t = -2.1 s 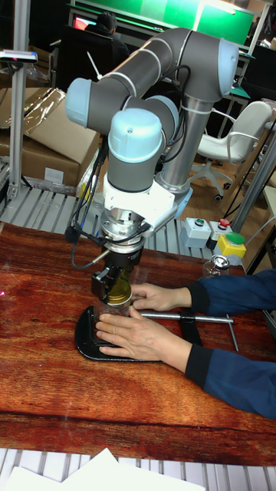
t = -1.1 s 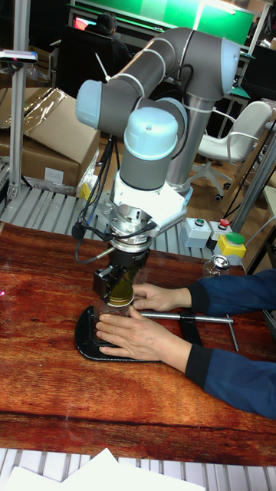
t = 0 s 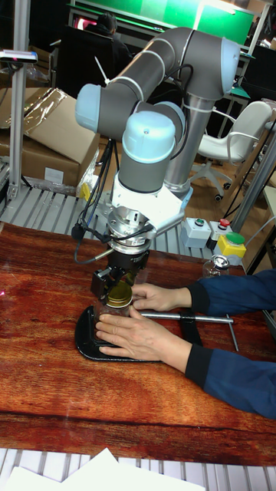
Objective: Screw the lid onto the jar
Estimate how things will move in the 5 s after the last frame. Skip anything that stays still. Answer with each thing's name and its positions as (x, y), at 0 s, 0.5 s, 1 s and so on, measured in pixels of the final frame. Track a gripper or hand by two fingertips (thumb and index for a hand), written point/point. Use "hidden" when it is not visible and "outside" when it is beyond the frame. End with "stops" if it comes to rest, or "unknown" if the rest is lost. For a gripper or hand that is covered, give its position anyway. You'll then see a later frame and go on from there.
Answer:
black two-finger gripper: (103, 302)/(131, 285) (104, 302)/(132, 284) (105, 303)/(133, 282) (105, 300)/(131, 281) (105, 295)/(129, 278) (105, 293)/(128, 277) (107, 293)/(127, 275) (109, 293)/(125, 274) (109, 293)/(125, 273) (108, 293)/(124, 272) (106, 293)/(121, 273)
hand on the left: (131, 307)/(100, 318) (131, 307)/(100, 317) (131, 307)/(100, 316) (131, 307)/(101, 314) (131, 306)/(102, 309) (131, 306)/(103, 307) (130, 306)/(104, 306) (130, 306)/(104, 306) (130, 306)/(104, 306) (130, 306)/(106, 306) (130, 307)/(108, 308)
hand on the right: (133, 305)/(128, 288) (134, 305)/(125, 285) (134, 306)/(123, 282) (135, 307)/(121, 281) (136, 308)/(117, 281) (137, 308)/(116, 281) (137, 308)/(118, 281) (138, 308)/(119, 282) (138, 308)/(119, 282) (137, 307)/(119, 282) (135, 305)/(117, 282)

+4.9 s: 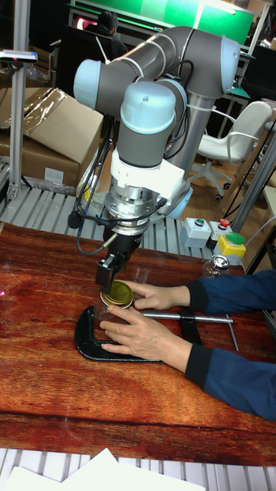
black two-finger gripper: (106, 293)/(121, 273) (105, 293)/(121, 273) (104, 293)/(120, 274) (106, 296)/(120, 275) (108, 298)/(119, 277) (112, 303)/(120, 281) (116, 308)/(120, 285) (116, 309)/(120, 286) (115, 310)/(119, 288) (113, 310)/(120, 288) (112, 310)/(120, 288)
hand on the left: (130, 307)/(108, 308) (130, 308)/(108, 309) (130, 309)/(108, 310) (130, 311)/(105, 315) (131, 312)/(103, 319) stops
hand on the right: (135, 305)/(117, 282) (134, 305)/(116, 282) (134, 305)/(116, 282) (132, 306)/(121, 285) (131, 307)/(125, 287) stops

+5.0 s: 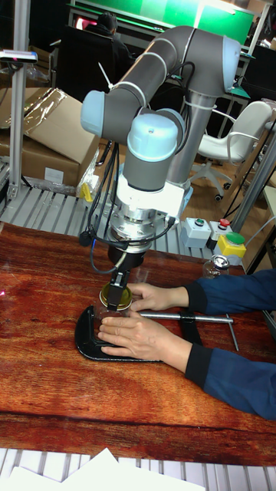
black two-finger gripper: (112, 310)/(120, 288) (109, 308)/(122, 288) (106, 306)/(124, 289) (105, 305)/(127, 289) (102, 305)/(130, 291) (100, 307)/(131, 294) (97, 310)/(133, 297) (102, 308)/(140, 296) (107, 303)/(142, 292) (106, 298)/(134, 289) (110, 292)/(125, 286)

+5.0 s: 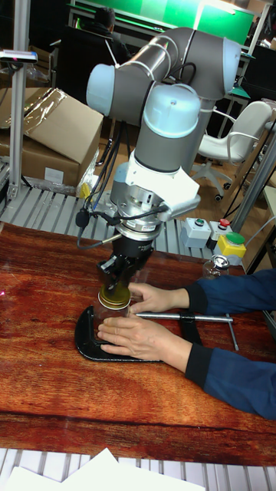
black two-finger gripper: (110, 292)/(125, 286) (115, 293)/(125, 284) (120, 295)/(125, 282) (122, 299)/(124, 281) (121, 304)/(120, 282) (120, 307)/(118, 284) (119, 308)/(118, 286) (117, 309)/(117, 288) (116, 310)/(118, 289) (114, 310)/(119, 289) (112, 309)/(121, 289)
hand on the left: (130, 314)/(104, 321) (130, 314)/(103, 321) (130, 314)/(103, 321) (138, 315)/(110, 321) (158, 315)/(130, 322) (158, 314)/(130, 322) (143, 313)/(117, 323) (131, 312)/(106, 323) stops
hand on the right: (130, 309)/(125, 286) (130, 309)/(125, 286) (130, 309)/(125, 287) (133, 307)/(127, 285) (142, 301)/(131, 281) (141, 300)/(131, 281) (135, 303)/(129, 284) (130, 306)/(127, 286) stops

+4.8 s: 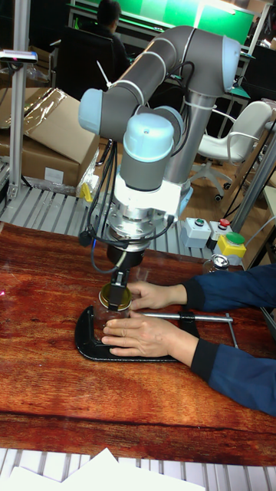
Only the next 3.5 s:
black two-finger gripper: (113, 310)/(119, 289) (110, 308)/(123, 290) (108, 307)/(127, 290) (104, 307)/(131, 290) (106, 303)/(136, 286) (117, 293)/(141, 283) (129, 284)/(141, 280) (137, 278)/(141, 278)

